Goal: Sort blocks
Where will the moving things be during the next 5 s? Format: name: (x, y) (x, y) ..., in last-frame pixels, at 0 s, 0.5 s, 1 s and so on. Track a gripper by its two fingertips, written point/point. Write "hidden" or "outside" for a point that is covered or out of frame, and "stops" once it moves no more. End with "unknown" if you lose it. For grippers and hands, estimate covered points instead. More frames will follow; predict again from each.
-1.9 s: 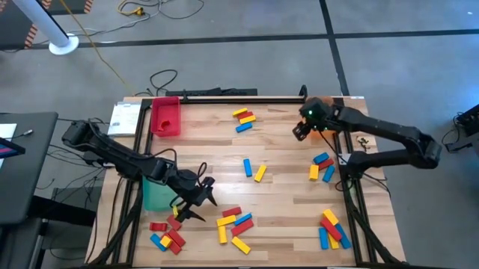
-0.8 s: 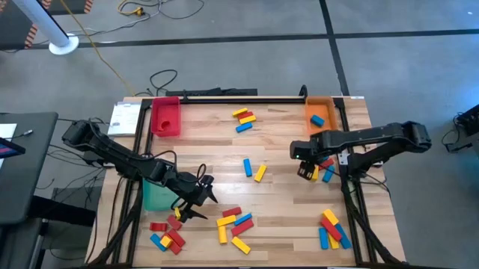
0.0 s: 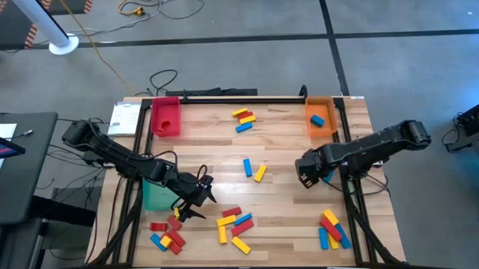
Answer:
yellow block: hidden hidden hidden (301, 170) (299, 169) (294, 165) (291, 163) hidden hidden hidden hidden
robot's left gripper: (215, 204)/(205, 218) (215, 204)/(205, 218) (215, 204)/(205, 218) (215, 204)/(205, 218) (215, 204)/(205, 218) (215, 204)/(205, 218) (215, 204)/(205, 218) (215, 204)/(205, 218) (215, 204)/(205, 218) (219, 195)/(211, 210) (234, 172)/(232, 186)
robot's right gripper: (315, 178)/(323, 172) (305, 180)/(314, 175) (307, 178)/(314, 171) (306, 174)/(312, 164) (304, 171)/(310, 158) (295, 166)/(301, 154) (287, 167)/(293, 155) (288, 165)/(289, 151) (292, 166)/(293, 153) (287, 165)/(287, 160) (264, 165)/(263, 159)

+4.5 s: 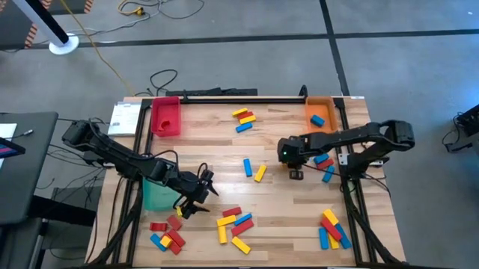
yellow block: hidden hidden hidden (244, 162) (236, 165) (235, 164) (235, 164) (233, 165) (231, 166) hidden hidden
robot's left gripper: (219, 195)/(211, 210) (234, 172)/(232, 186) (237, 160)/(237, 175) (237, 153)/(238, 169) (238, 156)/(238, 173) (238, 157)/(238, 172) (237, 154)/(238, 169) (237, 160)/(237, 168) (233, 162)/(233, 170) (210, 165)/(209, 173) (172, 171)/(172, 178)
robot's right gripper: (287, 165)/(287, 160) (264, 165)/(263, 159) (249, 165)/(249, 159) (245, 166)/(245, 160) (231, 170)/(230, 163) (232, 168)/(232, 162) (233, 167)/(233, 161) (234, 167)/(234, 160) (239, 165)/(242, 146) (245, 167)/(247, 151) (246, 169)/(248, 152)

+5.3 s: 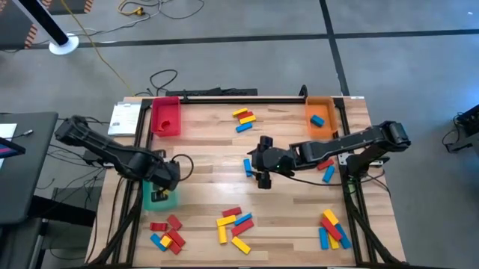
robot's left gripper: (164, 175)/(165, 182) (158, 177)/(159, 186) (167, 175)/(168, 185) (202, 196)/(198, 208) (204, 206)/(200, 217) (200, 213)/(195, 224) (198, 219)/(193, 230) (199, 227)/(194, 237) (193, 232)/(188, 242) (198, 230)/(192, 241) (200, 228)/(194, 239)
robot's right gripper: (247, 171)/(248, 154) (248, 174)/(249, 158) (248, 175)/(249, 158) (256, 196)/(253, 178) (262, 218)/(257, 201) (257, 233)/(251, 217) (256, 243)/(249, 228) (255, 246)/(249, 232) (255, 245)/(248, 232) (251, 239)/(245, 226) (248, 233)/(243, 219)

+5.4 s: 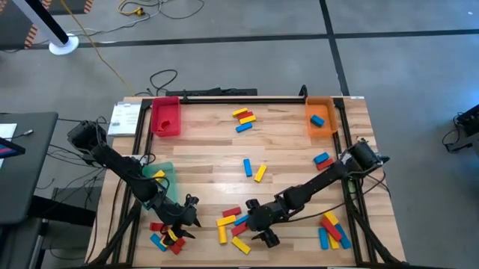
blue block: (242, 219) (241, 217) (239, 214) (240, 214) (240, 214) (240, 212) (241, 211) (242, 211) (242, 211) (237, 208) (230, 203)
robot's left gripper: (201, 228)/(195, 238) (202, 227)/(197, 237) (203, 226)/(197, 236) (203, 225)/(198, 235) (204, 224)/(199, 234) (205, 223)/(200, 233) (205, 223)/(200, 233) (205, 223)/(200, 233) (207, 220)/(202, 230) (216, 208)/(212, 219) (222, 199)/(219, 210)
robot's right gripper: (251, 239)/(245, 226) (250, 235)/(244, 222) (246, 224)/(243, 216) (245, 223)/(241, 215) (245, 218)/(240, 207) (245, 212)/(243, 209) (246, 212)/(244, 208) (248, 215)/(245, 208) (245, 211)/(245, 210) (244, 211)/(243, 209) (235, 205)/(234, 204)

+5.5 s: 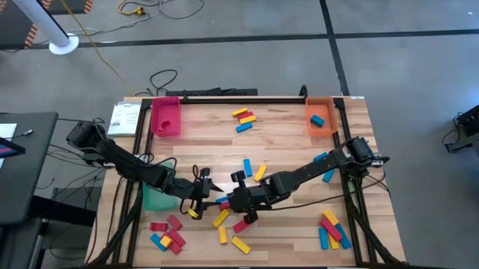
blue block: (224, 199) (223, 193) (224, 187) (227, 184) (233, 171) (237, 153) (237, 145) (239, 148) (241, 149) hidden hidden
robot's left gripper: (224, 192)/(222, 203) (223, 187)/(223, 198) (223, 185)/(223, 188) (225, 184)/(225, 187) (233, 172)/(233, 175) (235, 150)/(235, 154) (235, 146)/(235, 149) (236, 148)/(235, 151) (237, 148)/(237, 153) (233, 144)/(232, 161) (227, 158)/(225, 172)
robot's right gripper: (230, 199)/(229, 198) (229, 193)/(229, 192) (229, 189)/(229, 188) (232, 189)/(232, 182) (249, 175)/(251, 162) (260, 160)/(262, 149) (248, 155)/(249, 143) (240, 156)/(240, 145) (239, 153)/(239, 151) (262, 142)/(262, 140) (297, 123)/(299, 121)

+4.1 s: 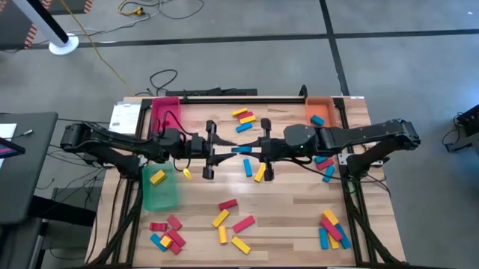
robot's left gripper: (237, 145)/(237, 155) (231, 147)/(230, 162) (226, 160)/(224, 173) (222, 163)/(221, 176) (222, 164)/(221, 176) (222, 171)/(219, 184) (222, 198)/(217, 210) (221, 218)/(214, 230) stops
robot's right gripper: (241, 153)/(241, 150) (270, 138)/(270, 136) (302, 121)/(303, 119) (317, 124)/(319, 122) (319, 126)/(323, 123) (315, 126)/(323, 120) (308, 123)/(317, 116) (300, 129)/(307, 122) (295, 136)/(301, 128) (292, 139)/(297, 131) (285, 154)/(288, 145)

